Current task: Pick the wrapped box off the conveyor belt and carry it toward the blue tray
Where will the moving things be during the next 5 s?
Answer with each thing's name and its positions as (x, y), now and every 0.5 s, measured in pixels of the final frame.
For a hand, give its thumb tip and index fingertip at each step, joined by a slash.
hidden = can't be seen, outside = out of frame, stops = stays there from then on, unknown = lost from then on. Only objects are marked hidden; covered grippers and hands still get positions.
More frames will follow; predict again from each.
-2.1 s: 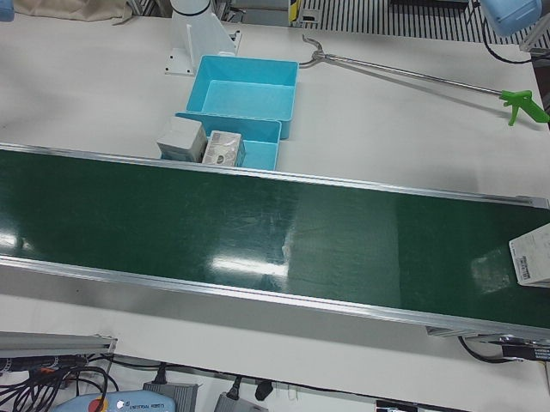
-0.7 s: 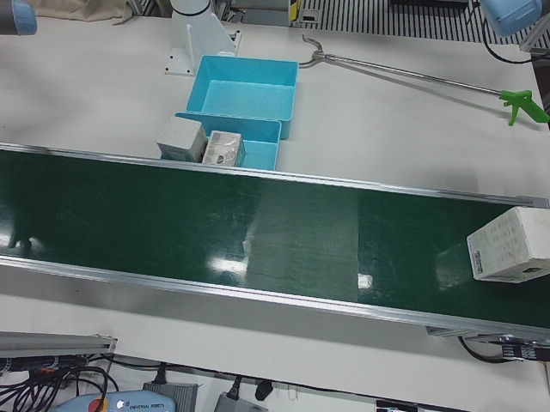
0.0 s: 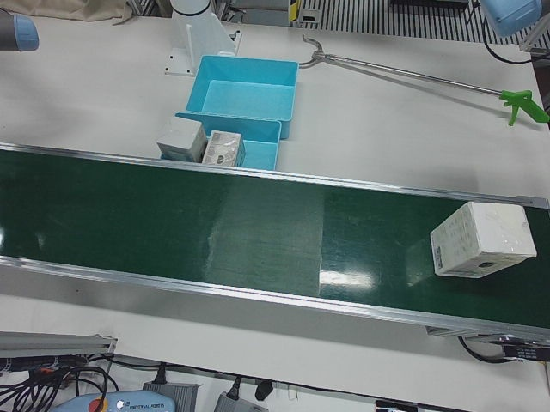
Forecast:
white plastic-wrapped box: (481, 239) (456, 237) (431, 234) (412, 231) (394, 229) (372, 227) (350, 224) (325, 221) (300, 218) (277, 216) (254, 213)

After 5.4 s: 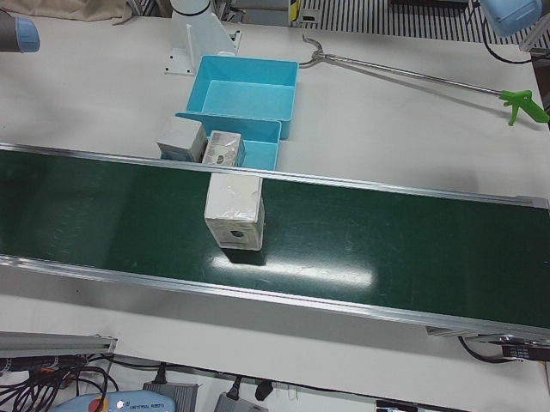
white plastic-wrapped box: (235, 211) (215, 209) (196, 207) (176, 205) (155, 202) (137, 200) (119, 198) (103, 196) (87, 194) (72, 190) (61, 169)
five-fingered robot hand: outside outside outside outside outside outside outside outside outside (49, 149)/(18, 242) (44, 130)/(18, 208)

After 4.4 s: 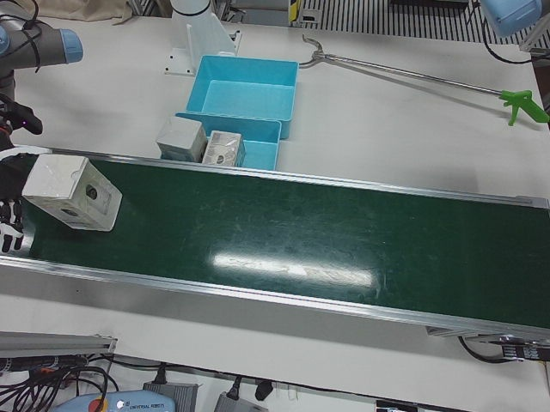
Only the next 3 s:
white plastic-wrapped box: (73, 192) (63, 172) (52, 151) (71, 133) (127, 117) (182, 102) (230, 118)
five-fingered robot hand: (50, 151)/(18, 246) (44, 132)/(18, 212) (39, 113)/(17, 177) (64, 96)/(46, 152) (130, 83)/(112, 139) (193, 72)/(177, 129) (231, 88)/(216, 154)

